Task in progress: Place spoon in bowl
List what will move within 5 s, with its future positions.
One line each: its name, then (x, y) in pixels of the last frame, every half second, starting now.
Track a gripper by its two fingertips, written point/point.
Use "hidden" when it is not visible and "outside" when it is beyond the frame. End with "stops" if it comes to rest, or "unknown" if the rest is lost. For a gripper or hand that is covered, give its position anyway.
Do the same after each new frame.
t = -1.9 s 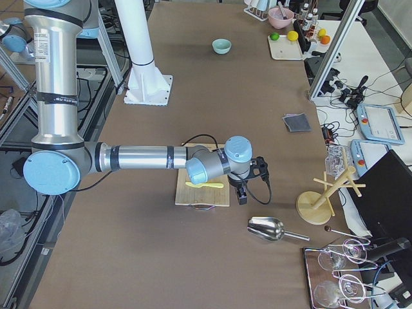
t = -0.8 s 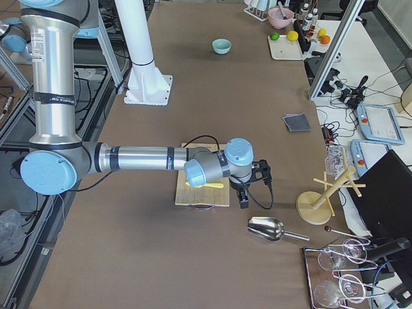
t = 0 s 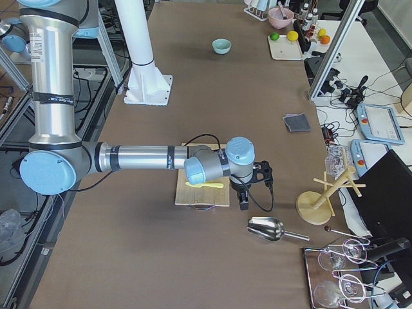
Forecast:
mint green bowl: (221, 46) (221, 46) (221, 46) (221, 46) (221, 46) (221, 46) (222, 47) (224, 48) (229, 53) (229, 63) (226, 75)
robot's left gripper: outside/(222, 1) outside/(224, 1) outside outside (234, 13)/(232, 17) (232, 30)/(229, 35) (229, 40)/(225, 44) (227, 44)/(226, 45) (231, 48)/(231, 48) (230, 59)/(229, 60) (226, 71)/(226, 71)
robot's right gripper: (239, 185)/(243, 206) (237, 185)/(241, 206) (237, 184)/(241, 205) (234, 176)/(240, 196) (233, 159)/(239, 178) (230, 143)/(235, 161) (230, 136)/(233, 153) (229, 132)/(233, 150) (226, 137)/(228, 152) (221, 141)/(221, 154) (218, 147)/(219, 158)

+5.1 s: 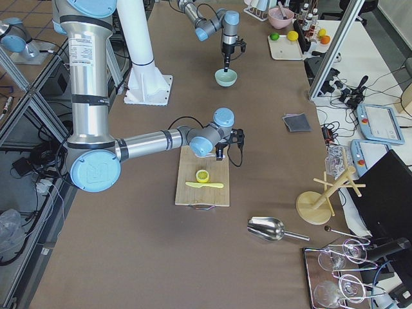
white spoon: (209, 154) (209, 154) (209, 154) (209, 147) (212, 120) (215, 92) (217, 83) (219, 80) (222, 83) (225, 86) hidden
robot's left gripper: (226, 72)/(226, 72) (223, 75)/(223, 75) (223, 76)/(223, 76) (223, 72)/(223, 77) (222, 60)/(221, 65) (226, 43)/(223, 48) (228, 35)/(225, 40) (228, 35)/(225, 40) (228, 35)/(225, 40) (230, 32)/(226, 38) (234, 18)/(231, 23)
robot's right gripper: (218, 148)/(218, 159) (216, 152)/(216, 160) (216, 154)/(216, 157) (217, 149)/(217, 152) (225, 125)/(225, 128) (225, 91)/(224, 94) (223, 78)/(223, 81) (226, 79)/(225, 81) (230, 79)/(227, 83) (233, 82)/(227, 93) (236, 110)/(234, 124)

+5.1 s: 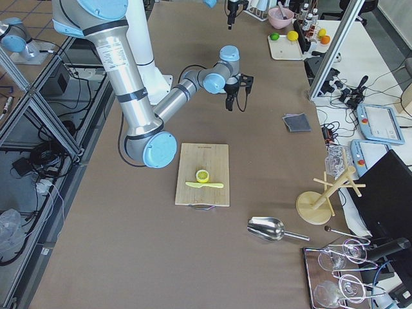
robot's left gripper: (234, 13)/(231, 19) outside/(229, 4) outside/(225, 0) outside stops
robot's right gripper: (237, 117)/(236, 132) (240, 153)/(243, 171) (234, 172)/(238, 192) (232, 182)/(236, 202) (228, 187)/(232, 208) (227, 189)/(229, 211) (228, 188)/(230, 210) stops

